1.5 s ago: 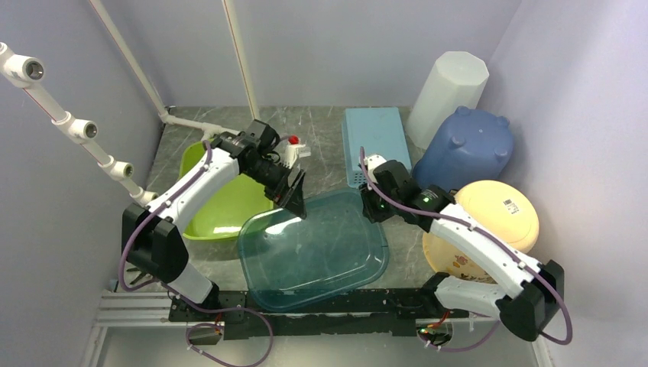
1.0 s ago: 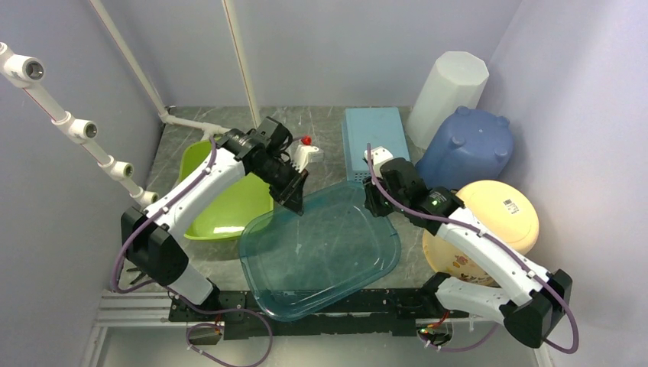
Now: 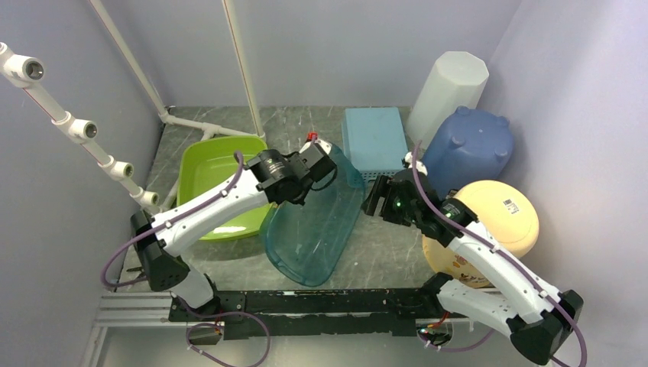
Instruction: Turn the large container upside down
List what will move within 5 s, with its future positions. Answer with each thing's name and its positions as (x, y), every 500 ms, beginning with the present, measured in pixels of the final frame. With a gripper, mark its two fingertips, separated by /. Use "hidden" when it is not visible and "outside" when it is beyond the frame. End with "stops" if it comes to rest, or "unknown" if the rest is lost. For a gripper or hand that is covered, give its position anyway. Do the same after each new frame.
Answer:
teal translucent tub: (314, 216) (312, 218) (309, 220) (309, 221) (305, 225) (300, 225) (303, 218) (315, 217) (323, 216) (325, 214) (325, 206)
robot's left gripper: (289, 190)/(292, 191) (290, 195)/(293, 196) (295, 205)/(298, 206) (297, 203)/(300, 205) (283, 202)/(304, 213) (258, 190)/(292, 206) (256, 185)/(290, 192) (286, 198)/(315, 201) (297, 198)/(324, 199) (302, 196)/(329, 197) (292, 194)/(321, 195)
robot's right gripper: (363, 205)/(387, 212) (352, 194)/(368, 207) (343, 150)/(357, 167) (311, 166)/(324, 176) (313, 174)/(314, 176) (308, 170)/(310, 173) (310, 166)/(311, 168) (321, 165)/(327, 171) (329, 171)/(346, 179) (337, 187)/(341, 187) (339, 179)/(340, 179)

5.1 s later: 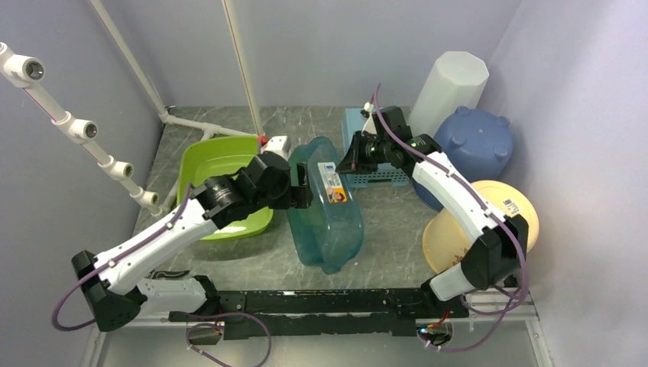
teal translucent tub: (325, 205) (317, 174) (313, 153) (317, 149) (318, 133) (304, 140) (308, 154) stops
robot's left gripper: (282, 195)/(312, 195) (259, 200)/(290, 199) (246, 210)/(277, 206) (242, 213)/(272, 208) (243, 216)/(272, 211) (247, 215)/(275, 211) (247, 220)/(275, 217) (249, 225)/(272, 223) (256, 226)/(265, 225) (250, 212)/(258, 211) (247, 205)/(251, 204)
robot's right gripper: (340, 170)/(341, 170) (338, 130)/(339, 130) (339, 126)/(339, 127) (350, 121)/(351, 122) (349, 109)/(349, 110) (334, 118)/(336, 120) (334, 131)/(338, 133) (327, 139)/(338, 141) (332, 177)/(344, 180) (333, 181)/(345, 185) (326, 186)/(338, 189)

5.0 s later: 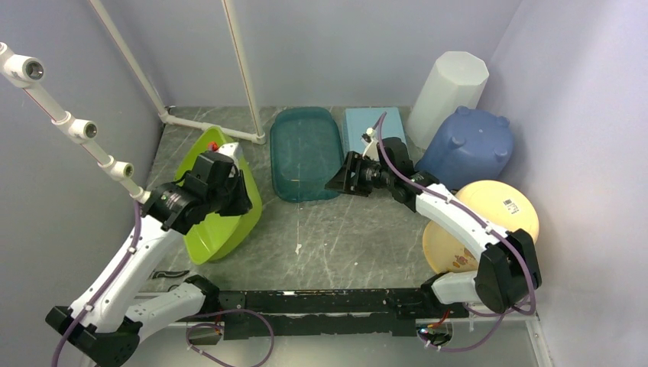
lime green tub: (218, 195) (234, 202) (251, 210) (258, 215) (254, 217) (243, 219) (239, 222) (247, 217) (265, 217) (295, 214) (324, 213)
robot's left gripper: (247, 205)/(251, 205) (256, 202)/(259, 202) (263, 208)/(266, 209) (268, 222)/(270, 223) (271, 229)/(273, 230) (274, 236)/(276, 237) (279, 245)/(282, 247) (274, 238)/(289, 250) (248, 207)/(274, 214) (234, 191)/(265, 192) (227, 190)/(259, 186)
robot's right gripper: (326, 186)/(338, 189) (329, 184)/(342, 187) (329, 168)/(345, 168) (286, 168)/(300, 172) (283, 170)/(299, 176) (284, 182)/(292, 184) (287, 192)/(291, 193) (286, 191)/(289, 192) (293, 190)/(295, 190) (319, 189)/(321, 189) (337, 182)/(339, 180)

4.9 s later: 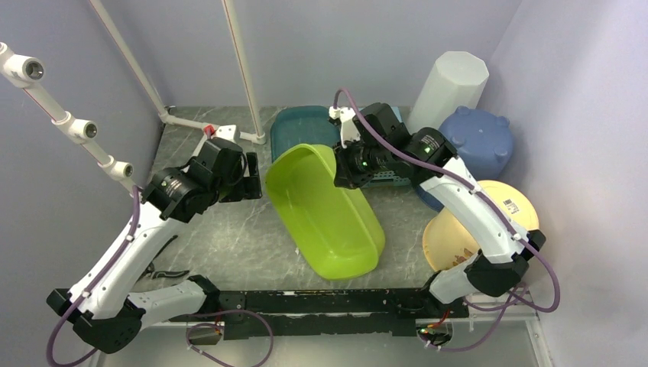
lime green tub: (325, 211) (319, 225) (313, 238) (307, 250) (306, 251) (315, 248) stops
robot's left gripper: (227, 189)/(259, 186) (215, 198)/(244, 187) (216, 207)/(239, 191) (215, 205)/(237, 188) (214, 205)/(236, 188) (217, 209)/(238, 193) (225, 214)/(244, 198) (229, 215)/(248, 199) (241, 225)/(260, 209) (254, 238)/(277, 226) (261, 236)/(282, 224)
robot's right gripper: (336, 183)/(338, 181) (311, 207)/(313, 205) (287, 236)/(288, 233) (279, 256)/(279, 254) (278, 287)/(277, 285) (297, 292)/(297, 290) (304, 298)/(304, 297) (302, 299)/(305, 282) (336, 224)/(367, 219) (355, 232)/(384, 240) (347, 230)/(376, 238)

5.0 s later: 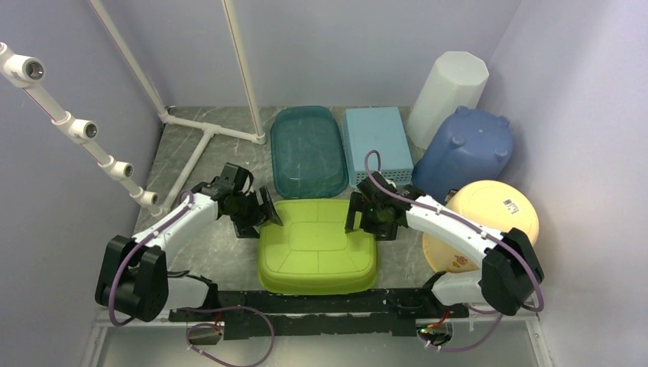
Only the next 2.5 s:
robot's left gripper: (261, 235)/(282, 224) (259, 228)/(281, 216) (257, 221)/(281, 209) (244, 204)/(271, 195) (221, 185)/(251, 175) (214, 186)/(244, 175)
robot's right gripper: (347, 230)/(375, 237) (343, 220)/(372, 226) (342, 210)/(371, 217) (347, 191)/(376, 194) (358, 170)/(389, 171) (359, 172)/(390, 172)

